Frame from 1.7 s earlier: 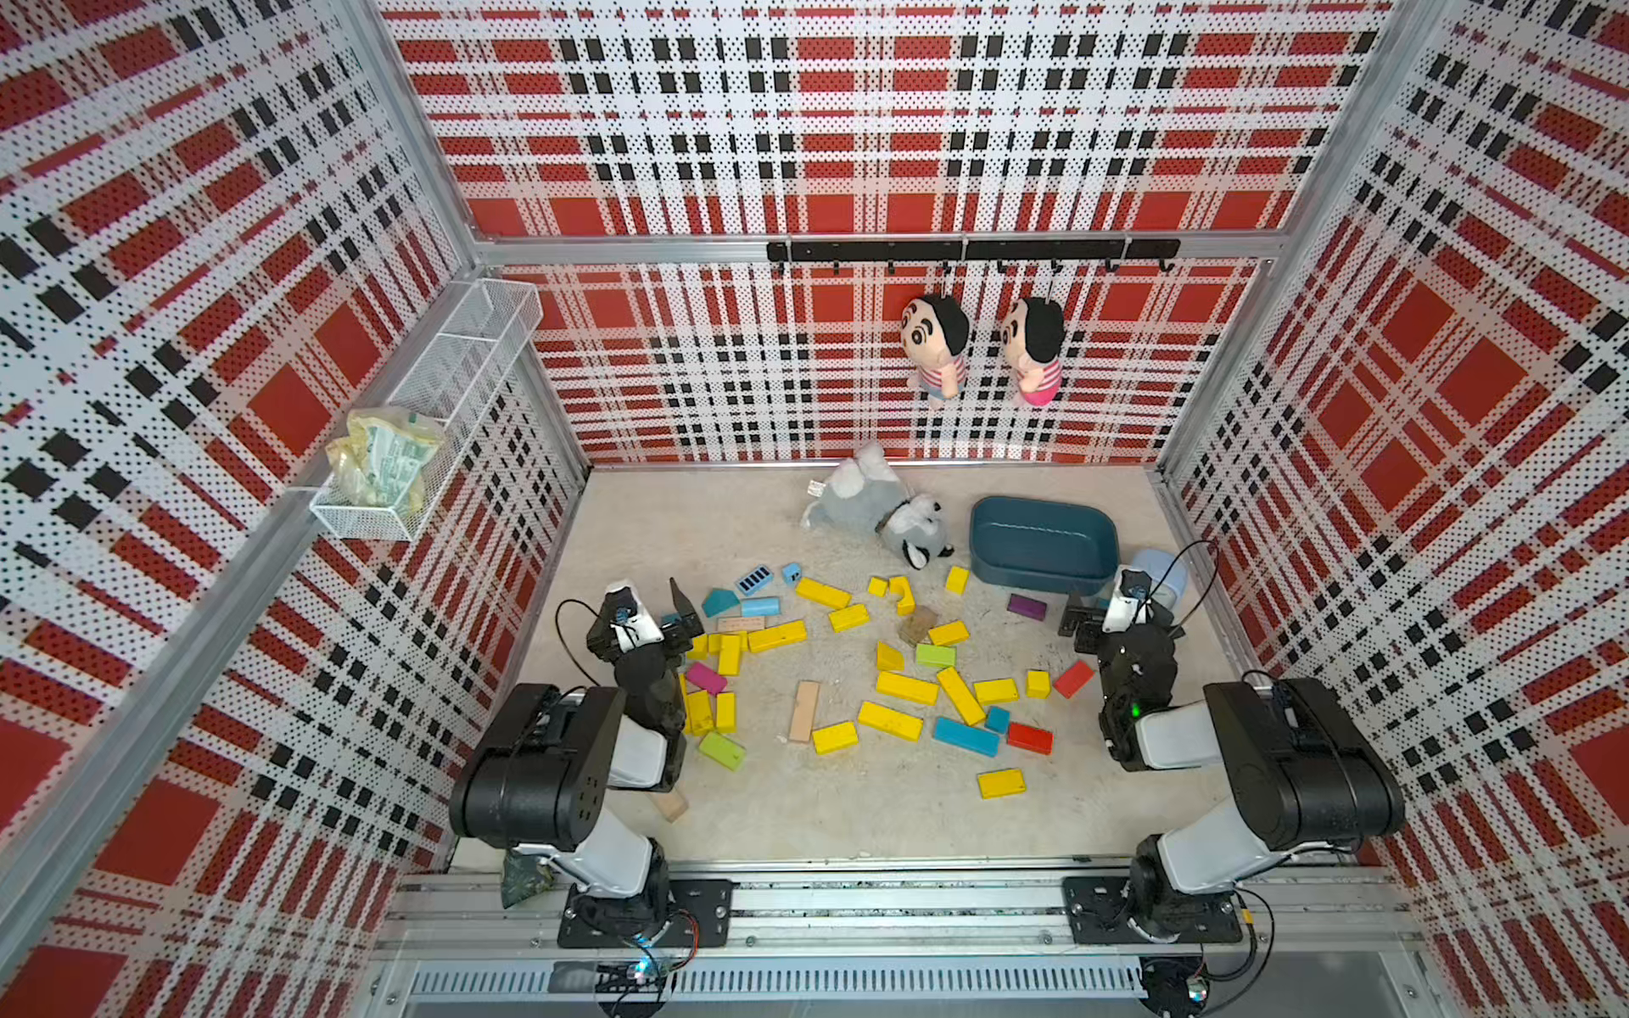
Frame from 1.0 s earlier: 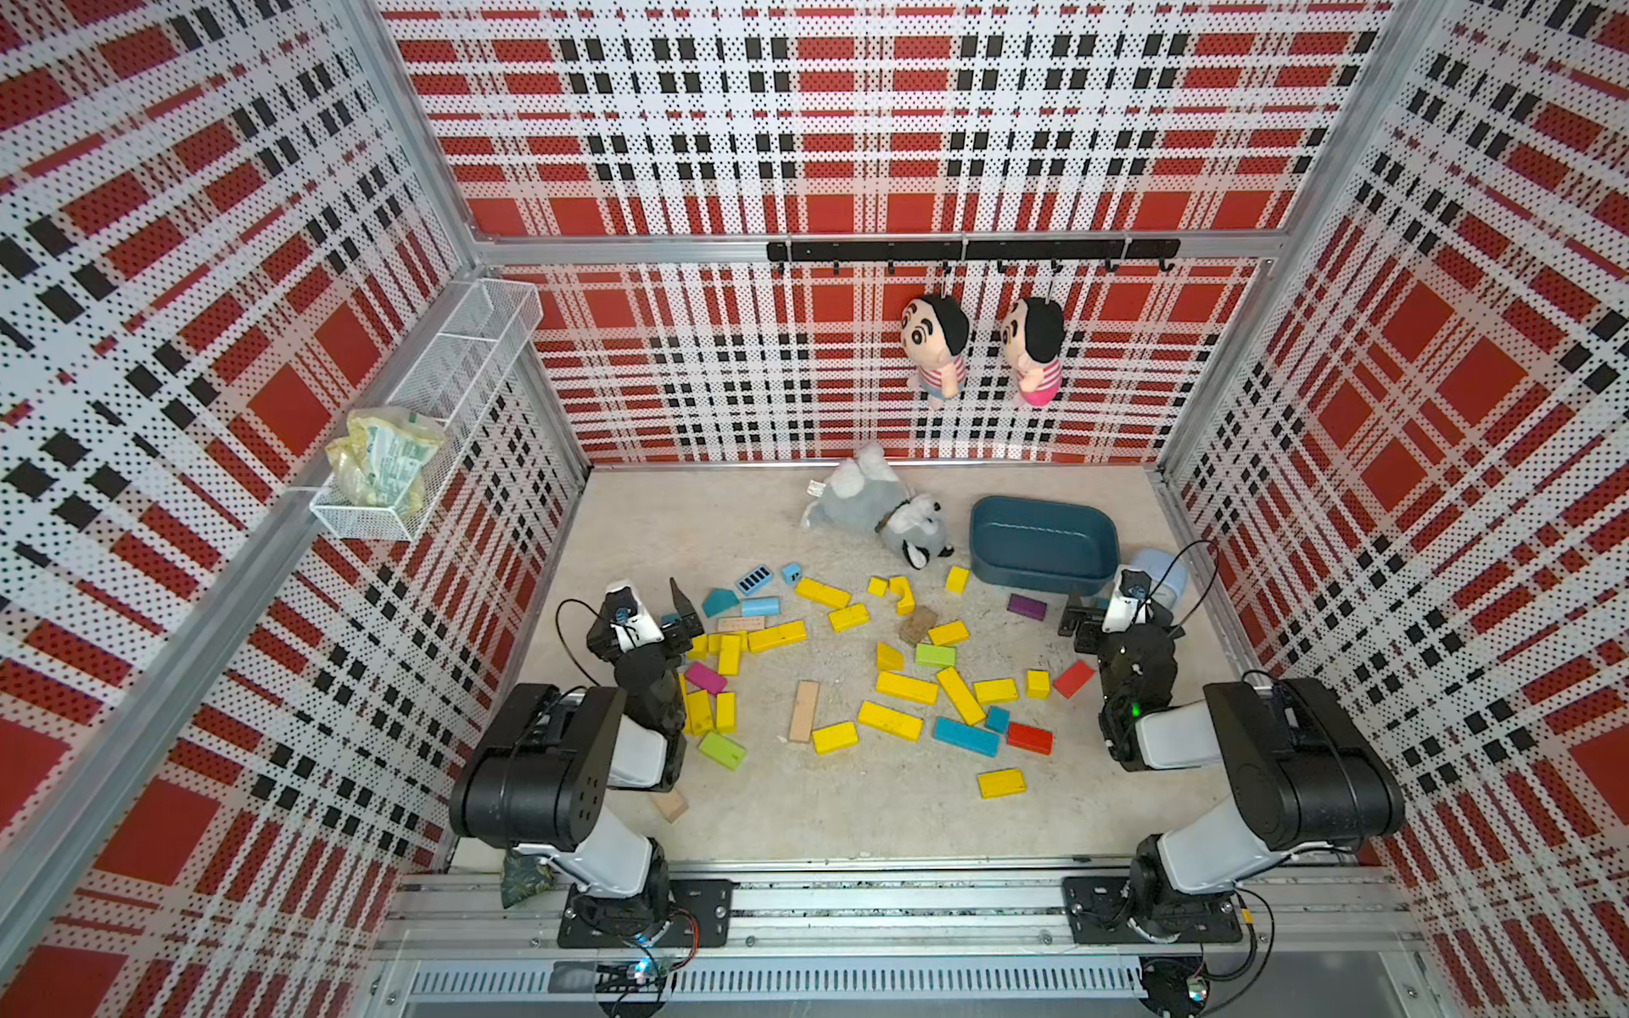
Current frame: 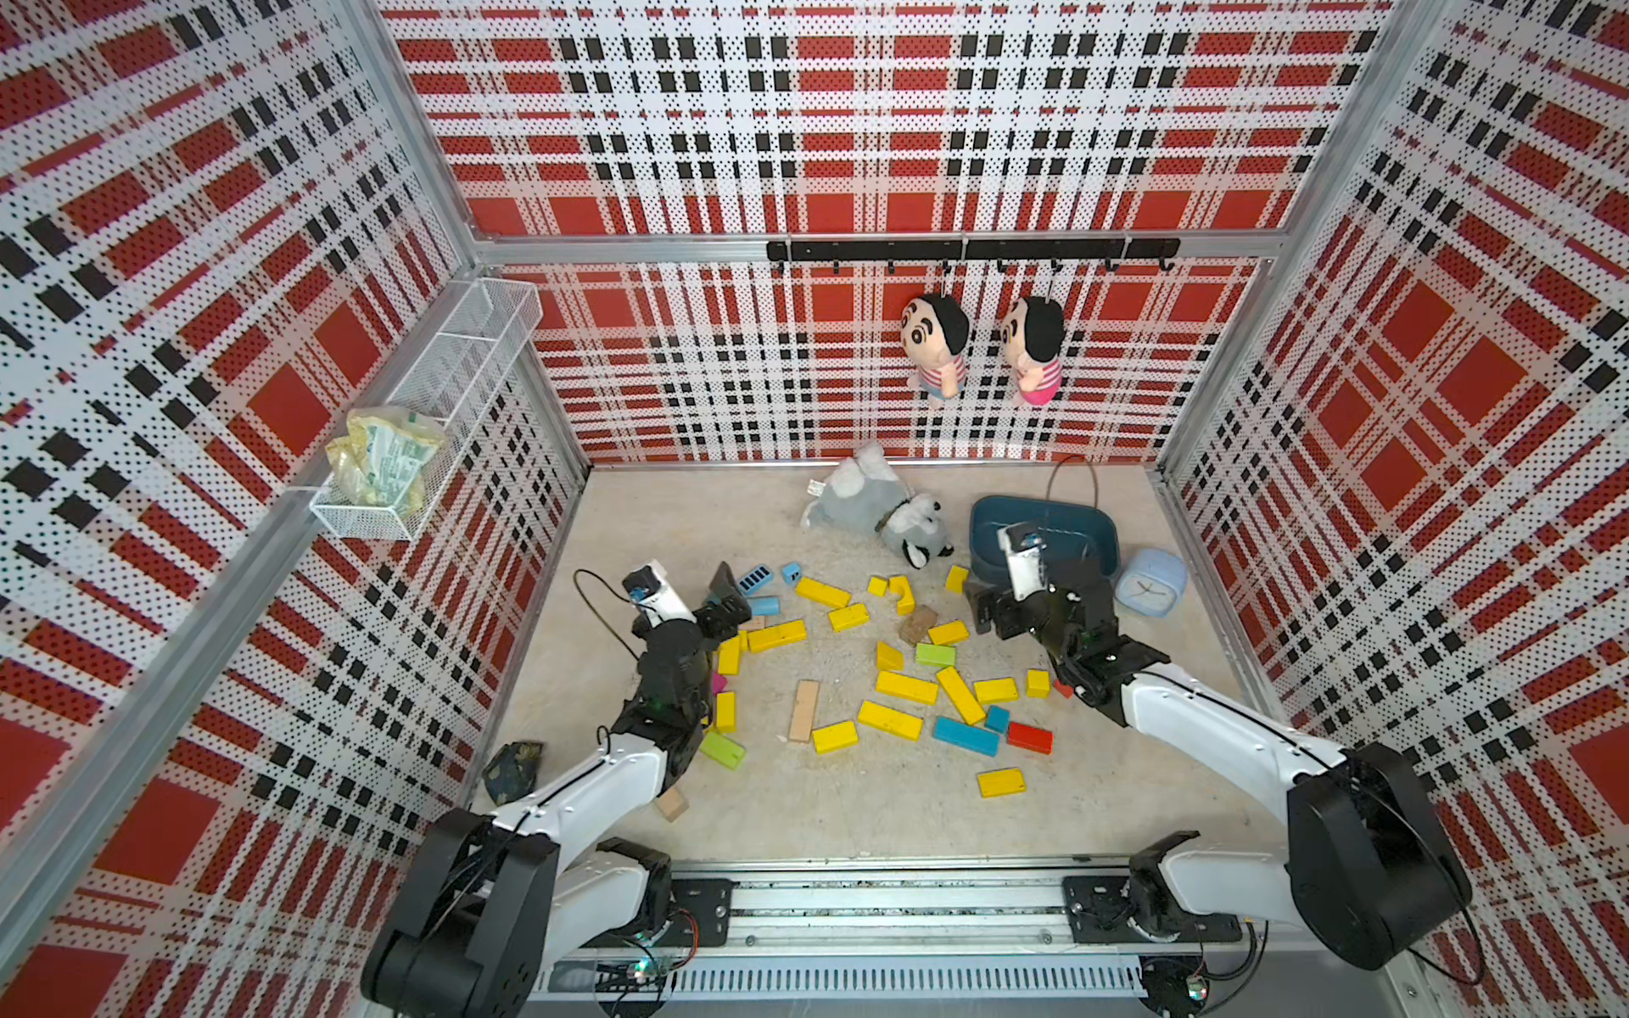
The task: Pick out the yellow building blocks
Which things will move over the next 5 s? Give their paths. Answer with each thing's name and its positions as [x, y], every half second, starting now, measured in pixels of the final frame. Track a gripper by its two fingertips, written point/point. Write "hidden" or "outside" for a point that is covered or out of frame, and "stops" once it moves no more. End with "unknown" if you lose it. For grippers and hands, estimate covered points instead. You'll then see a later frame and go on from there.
long yellow block: [906, 687] [906, 687] [906, 687] [907, 687] [924, 656] [973, 549] [996, 535] hidden [982, 552] stops
robot's left gripper: [665, 592]/[721, 567] [707, 602]/[761, 579] [701, 604]/[754, 577] [699, 607]/[752, 579] [704, 610]/[759, 583] [727, 605]/[786, 587] [734, 607]/[794, 589] [739, 615]/[800, 598] [776, 601]/[839, 607] [830, 637]/[878, 682] [836, 688]/[859, 739]
robot's right gripper: [966, 585]/[1021, 565] [886, 676]/[900, 635] [892, 694]/[897, 663] [898, 697]/[900, 679] [902, 686]/[906, 667] [965, 541]/[982, 535] [987, 517]/[1004, 521] [988, 535]/[1004, 539] [973, 540]/[992, 544] [982, 530]/[1011, 536] [1005, 545]/[1034, 551]

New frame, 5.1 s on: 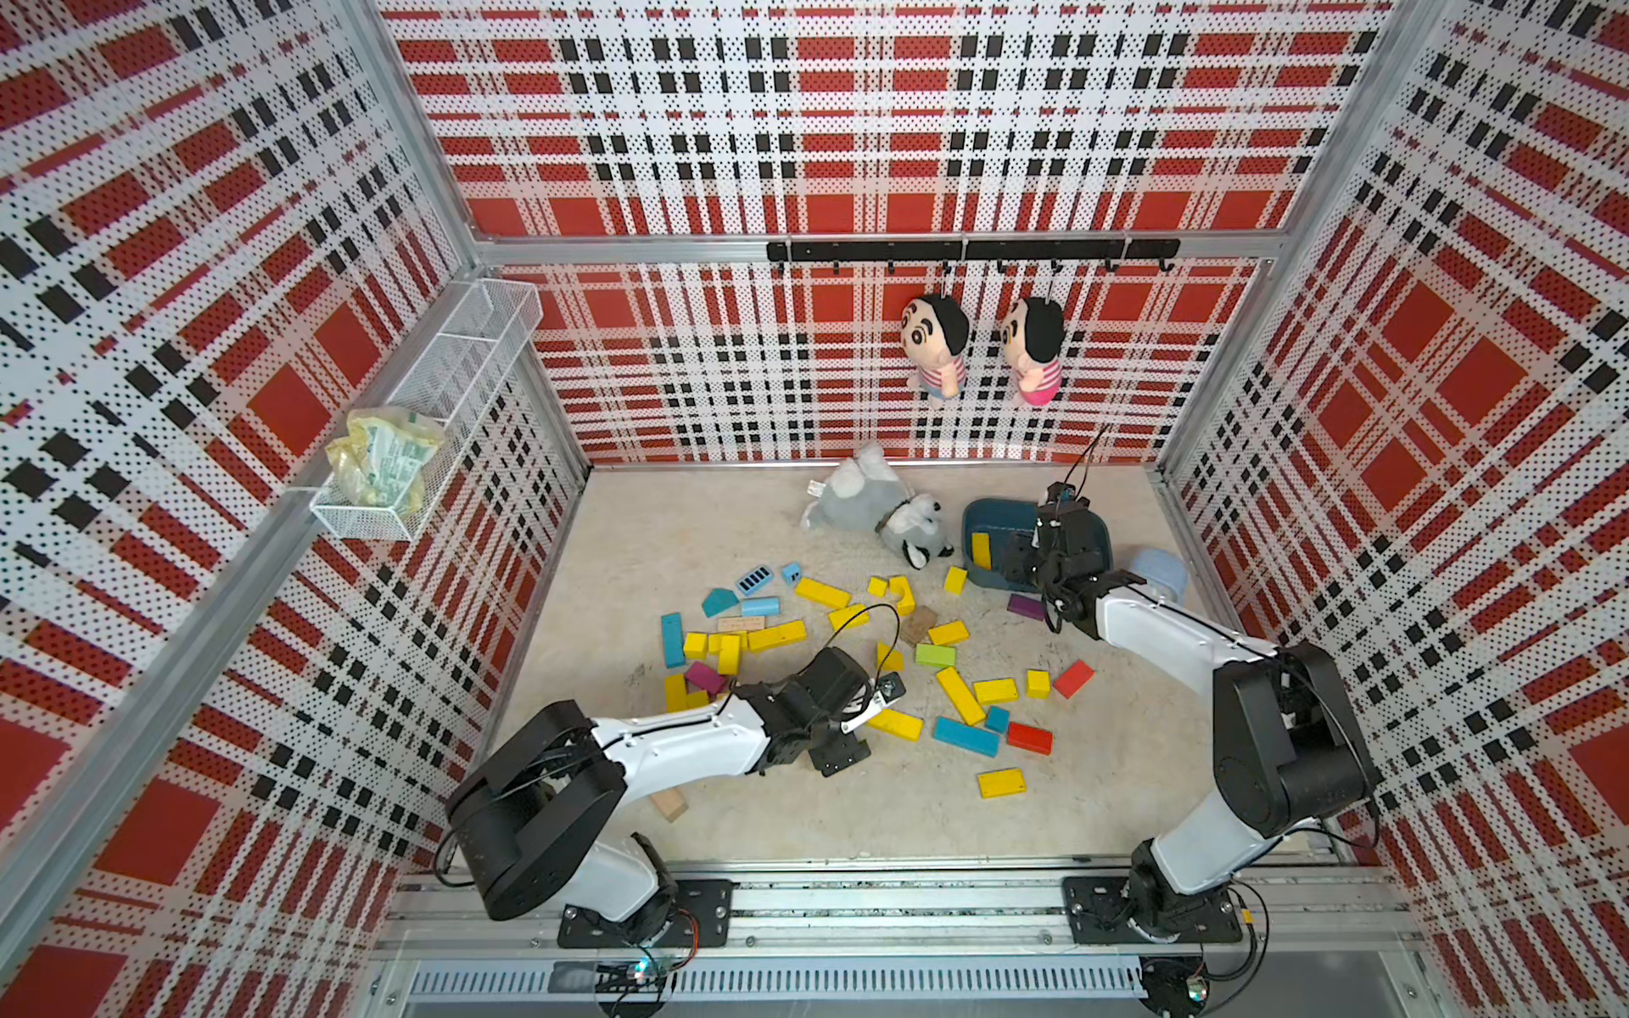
short yellow block: hidden hidden hidden [901, 639] [903, 633] [906, 626] [906, 626] [945, 598] [988, 560] [1015, 548] [1021, 566]
robot's left gripper: [835, 694]/[857, 744] [829, 713]/[843, 753] [836, 718]/[842, 737] [869, 646]/[880, 664] [903, 621]/[916, 637] [897, 621]/[910, 637] [900, 619]/[913, 635] [879, 592]/[923, 642] [813, 568]/[873, 590] [792, 574]/[856, 586] [783, 574]/[848, 584]
robot's right gripper: [1006, 546]/[1035, 551] [1004, 544]/[1032, 550] [1004, 548]/[1030, 554] [948, 568]/[972, 573] [905, 602]/[924, 603] [904, 604]/[923, 604] [900, 625]/[909, 625] [931, 600]/[937, 601] [1011, 529]/[1017, 534] [1015, 540]/[1023, 544] [1022, 546]/[1050, 555]

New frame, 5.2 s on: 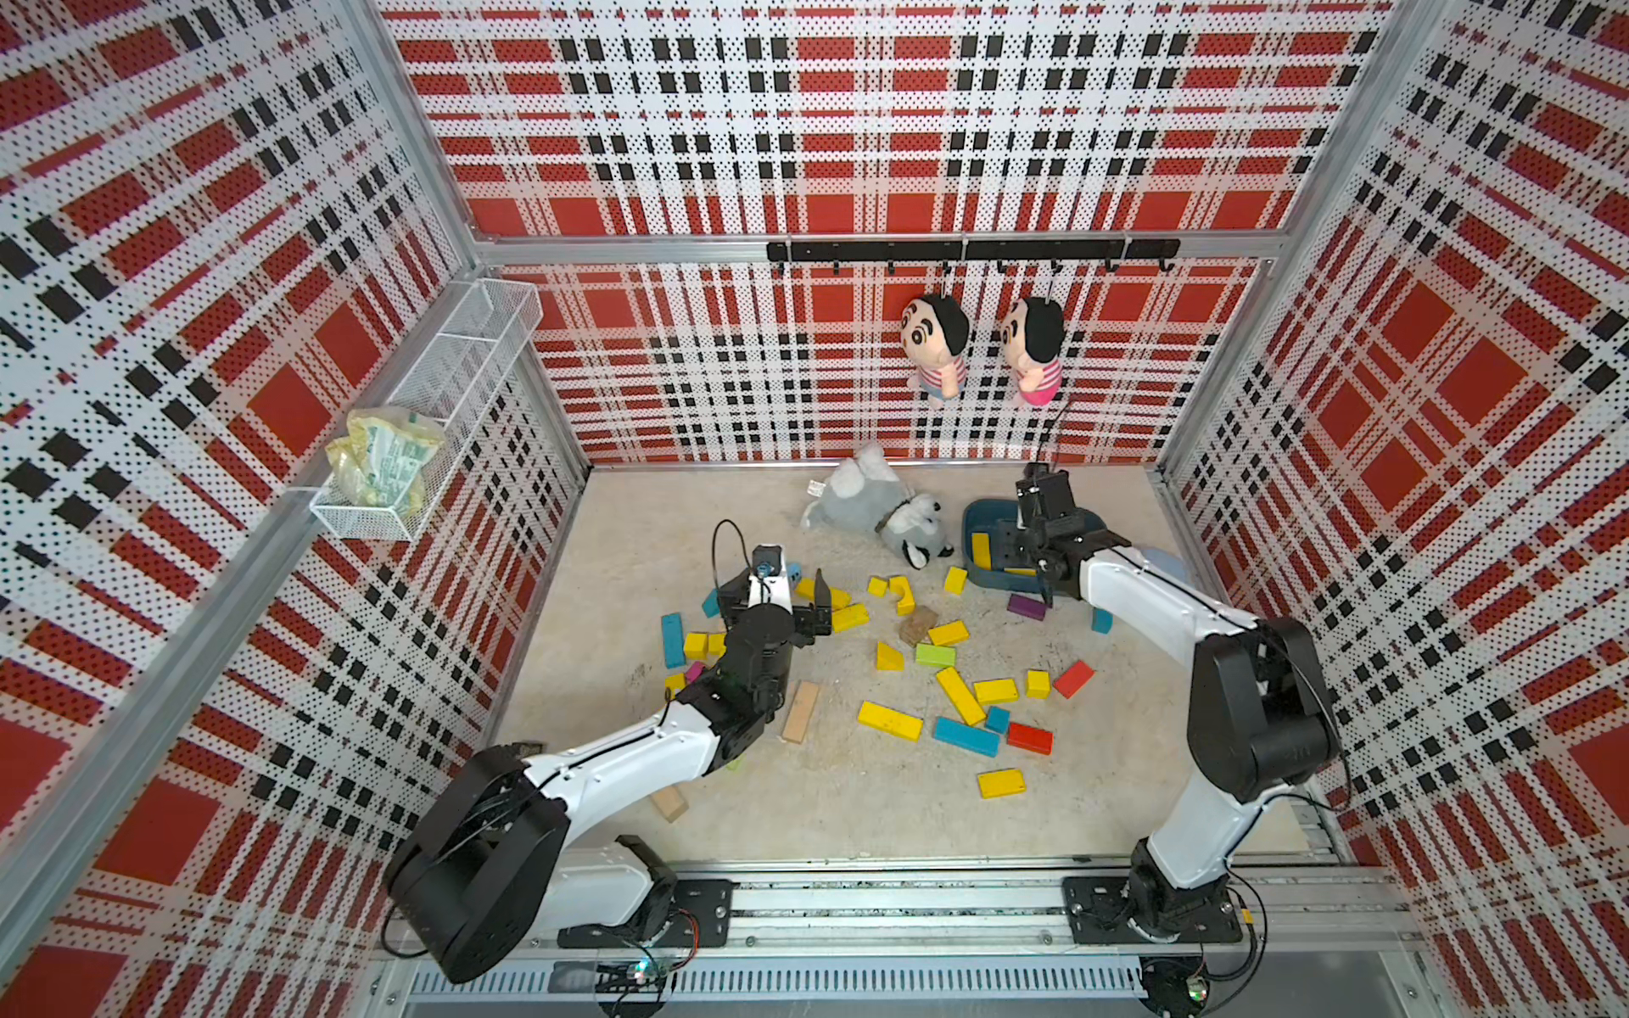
long yellow block: [891, 720] [891, 720] [891, 720] [891, 720] [891, 720] [893, 695] [929, 565] [1003, 537] [1008, 552] stops
robot's left gripper: [750, 571]/[817, 573] [661, 593]/[725, 566] [639, 632]/[692, 595] [641, 631]/[694, 597] [639, 630]/[690, 595] [646, 635]/[695, 599] [649, 638]/[698, 602] [663, 624]/[714, 588] [697, 604]/[749, 571] [711, 599]/[764, 569] [726, 598]/[778, 570]
robot's right gripper: [1001, 538]/[1033, 539] [878, 647]/[895, 615] [859, 731]/[863, 693] [881, 732]/[889, 698] [890, 731]/[895, 709] [895, 716]/[900, 697] [921, 580]/[937, 572] [980, 534]/[998, 535] [998, 530]/[1015, 532] [1002, 543]/[1019, 546] [992, 534]/[1023, 537]

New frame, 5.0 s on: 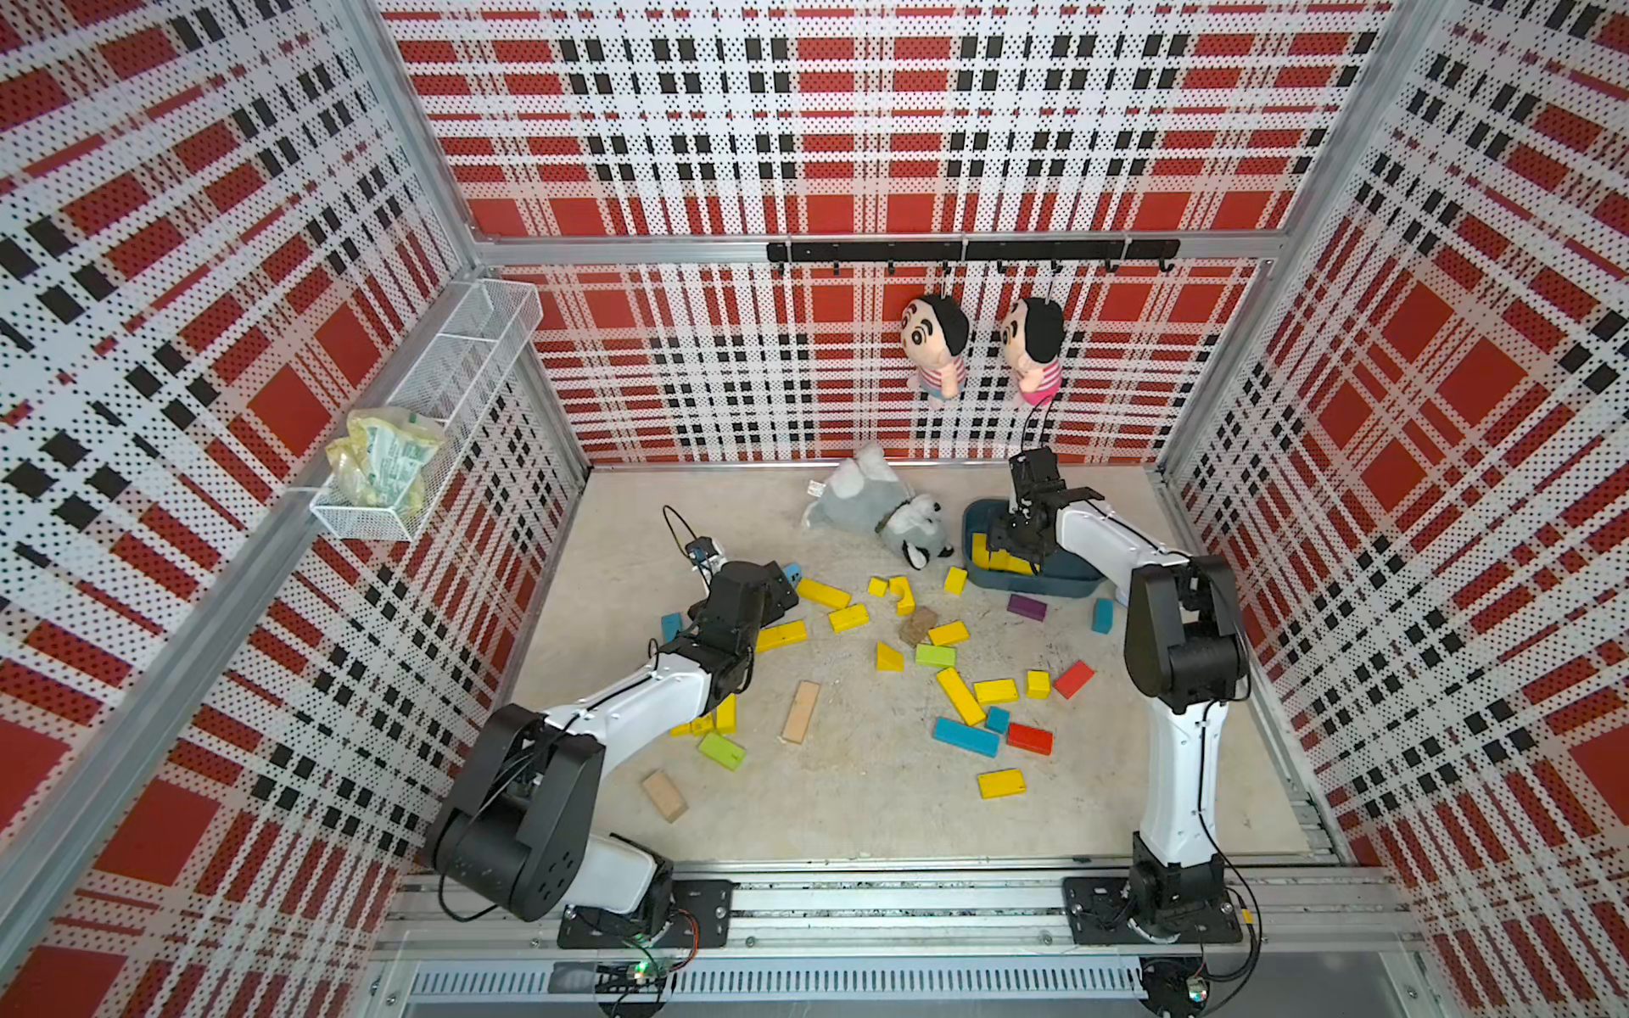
short yellow block: hidden hidden hidden [730, 654] [730, 654] hidden hidden hidden hidden [919, 620] [937, 628]
robot's left gripper: [725, 598]/[778, 570] [735, 598]/[789, 571] [743, 583]/[799, 568] [782, 570]/[818, 592] [751, 598]/[795, 615] [715, 650]/[758, 645] [717, 655]/[743, 651] [742, 644]/[761, 646] [853, 615]/[869, 628] [909, 621]/[922, 639] [920, 624]/[933, 642]
robot's right gripper: [993, 536]/[1024, 539] [945, 552]/[973, 553] [924, 581]/[949, 583] [967, 547]/[998, 546] [982, 572]/[1014, 572] [981, 571]/[1013, 572] [981, 573]/[1012, 573] [980, 573]/[1010, 574] [946, 584]/[972, 578] [921, 614]/[944, 604] [917, 632]/[932, 625]

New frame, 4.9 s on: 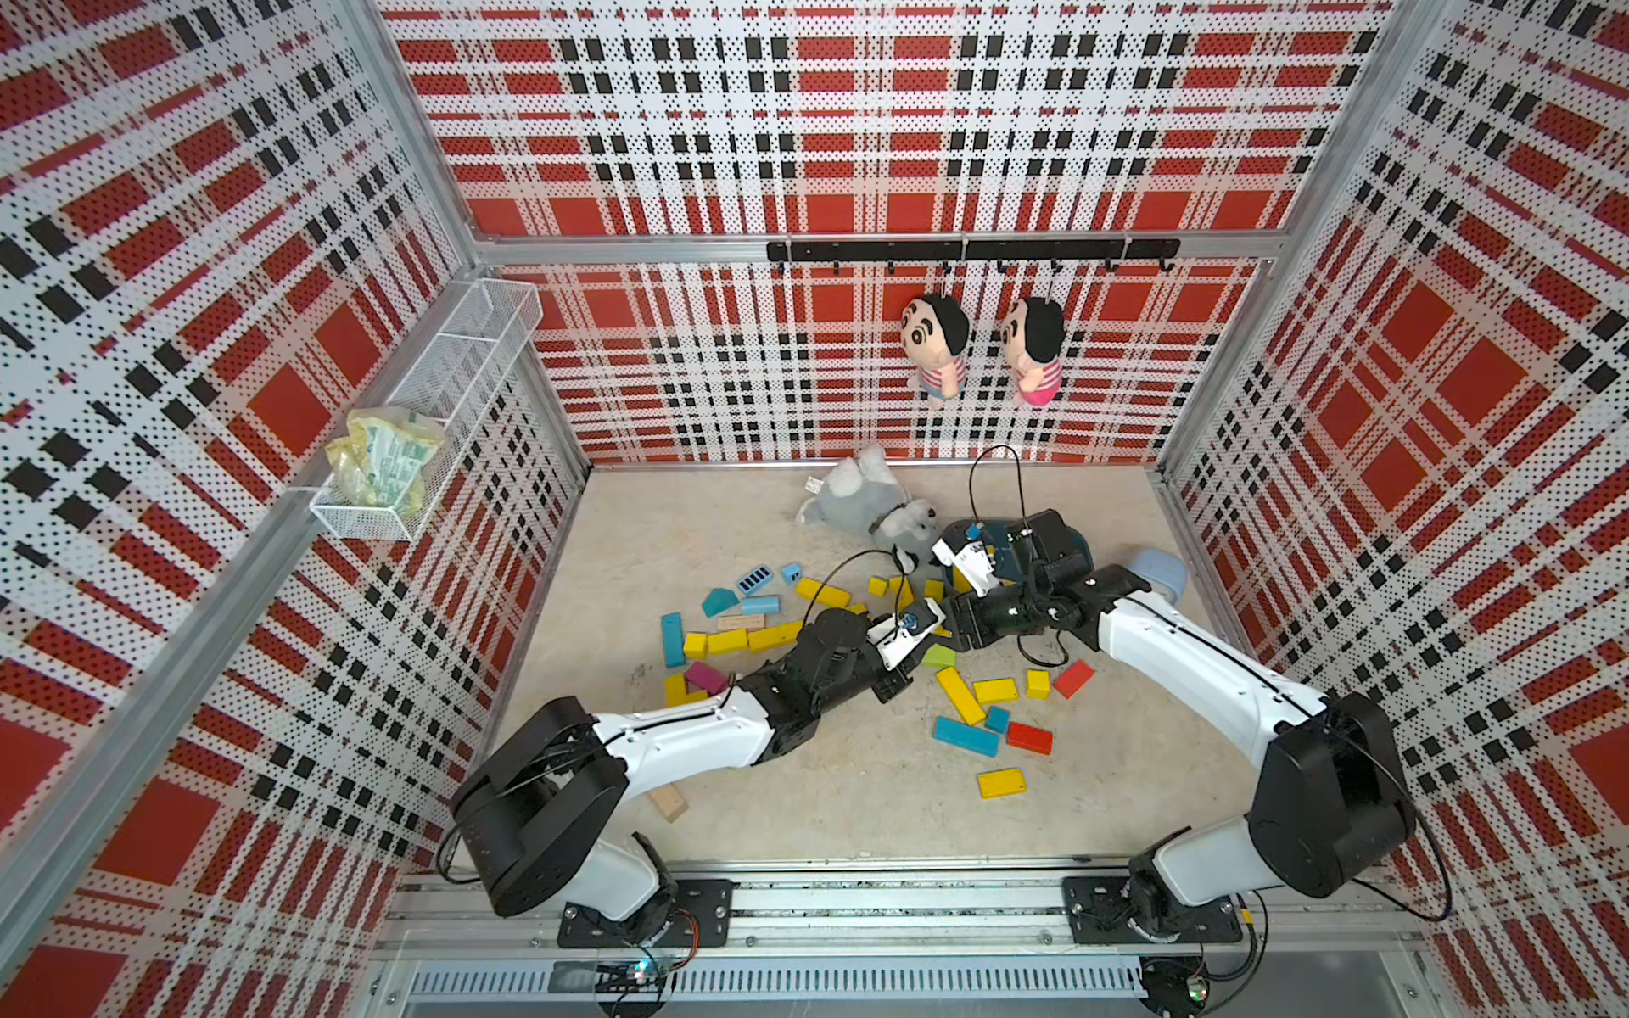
short yellow block: [937, 629] [939, 624] [1008, 560] [1010, 562] [1016, 570] [1018, 570] [1018, 570] [1018, 570] [1018, 570] hidden hidden
short yellow block: [675, 690] [675, 690] [675, 690] hidden hidden hidden hidden hidden hidden hidden [746, 639]
robot's left gripper: [920, 623]/[933, 642] [905, 600]/[943, 649] [802, 563]/[867, 584] [676, 604]/[733, 571] [657, 654]/[701, 617] [649, 692]/[682, 660] [648, 701]/[675, 680] [655, 704]/[683, 684] [653, 697]/[673, 685] [637, 684]/[654, 671] [717, 612]/[730, 599]
robot's right gripper: [916, 632]/[934, 625] [914, 619]/[924, 616] [996, 552]/[1010, 558] [1011, 548]/[1026, 554] [1012, 555]/[1032, 563] [1023, 543]/[1052, 552] [1028, 554]/[1057, 564] [1031, 557]/[1059, 566] [1034, 560]/[1061, 570] [1027, 560]/[1055, 568] [909, 569]/[931, 564]

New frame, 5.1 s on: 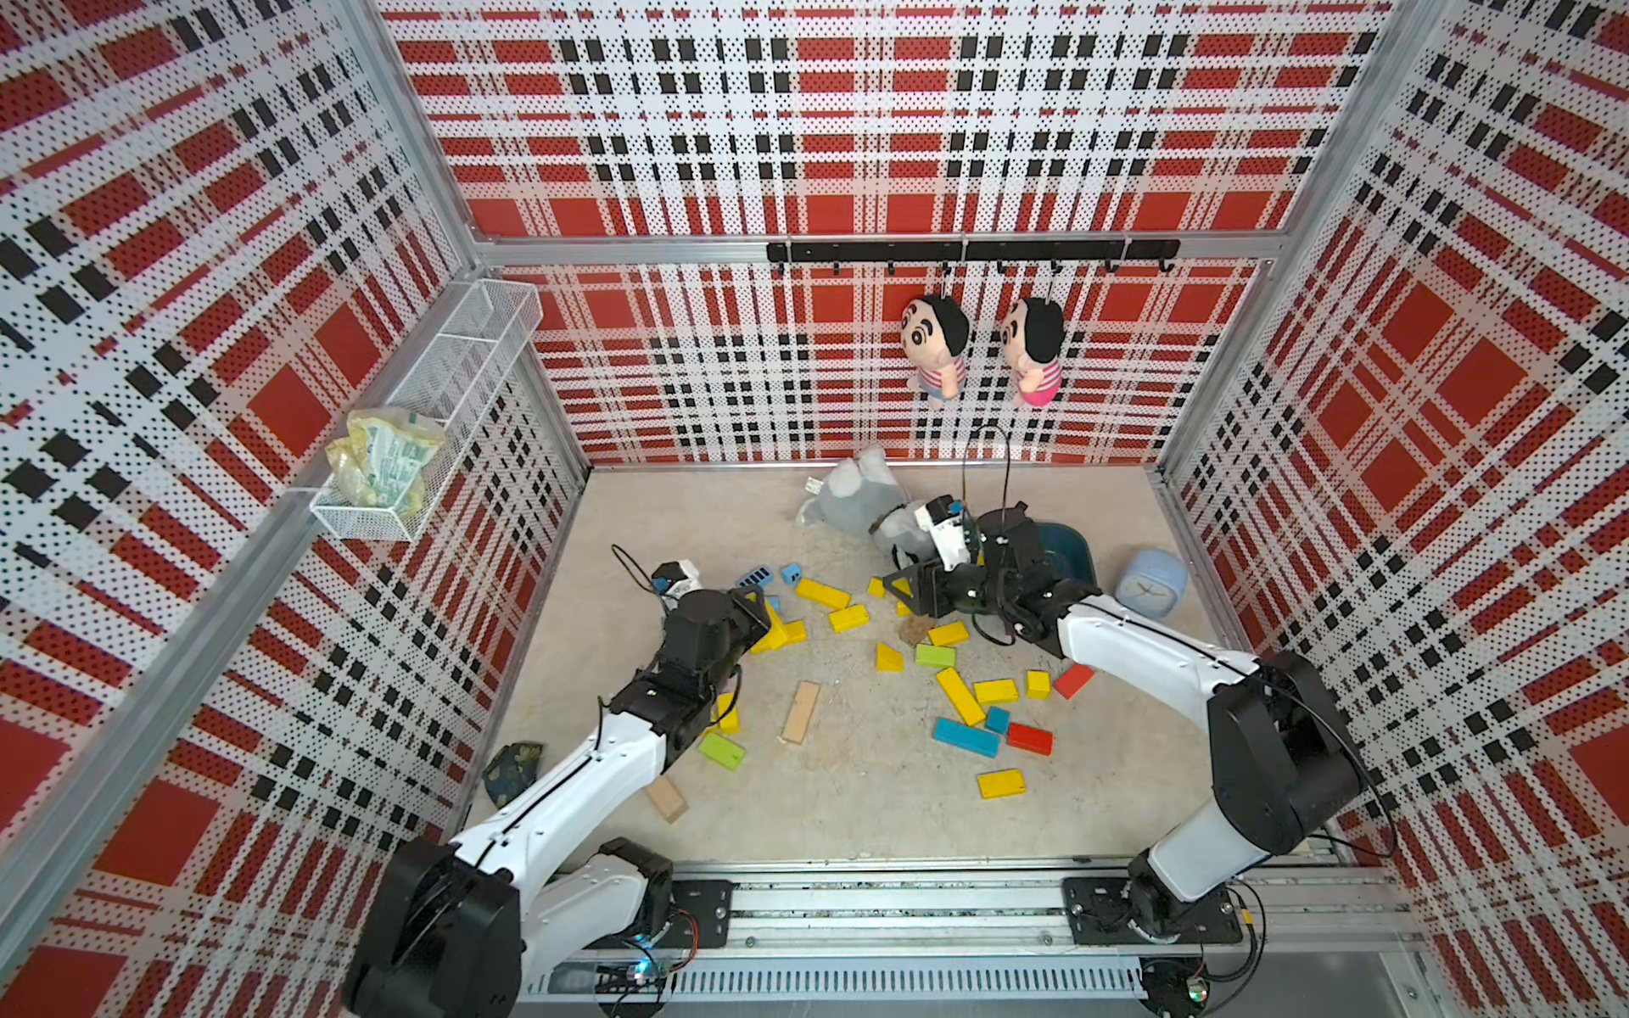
short yellow block: [769, 618] [809, 587] [820, 580] [886, 562] [977, 522] [988, 537] [999, 551] stops
robot's left gripper: [743, 602]/[756, 590] [808, 578]/[821, 569] [813, 574]/[826, 565] [790, 577]/[828, 549] [763, 582]/[799, 551] [725, 617]/[762, 582] [707, 657]/[742, 632] [725, 698]/[765, 681] [705, 713]/[740, 699] [716, 704]/[738, 697] [722, 702]/[738, 696]
robot's right gripper: [884, 582]/[904, 573] [830, 607]/[847, 593] [831, 607]/[837, 602] [889, 588]/[895, 586] [973, 549]/[981, 550] [1001, 574]/[1010, 574] [995, 579]/[1017, 580] stops

